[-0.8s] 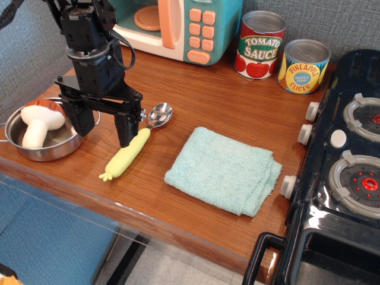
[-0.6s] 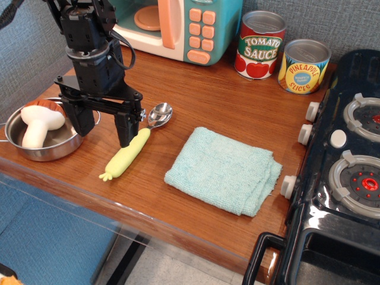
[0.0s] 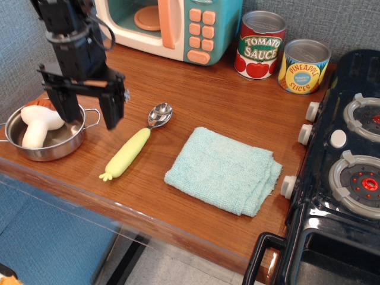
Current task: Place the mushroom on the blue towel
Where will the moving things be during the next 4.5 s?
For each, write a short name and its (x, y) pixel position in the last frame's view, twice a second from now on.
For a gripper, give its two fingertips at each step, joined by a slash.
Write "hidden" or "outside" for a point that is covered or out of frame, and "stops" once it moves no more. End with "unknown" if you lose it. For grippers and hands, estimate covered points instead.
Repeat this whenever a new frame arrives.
plush mushroom with brown cap: (41, 121) (41, 121) (41, 121) (41, 120) (44, 119) (74, 107) (145, 100) (204, 123) (206, 145) (208, 154)
black robot gripper: (71, 120)/(112, 128) (34, 103)/(76, 103) (14, 106)/(58, 108) (15, 119)/(57, 122) (27, 122)/(60, 125) (61, 107)/(89, 111) (131, 97)/(159, 104) (187, 117)/(217, 128) (181, 130)/(221, 148) (176, 131)/(220, 152)

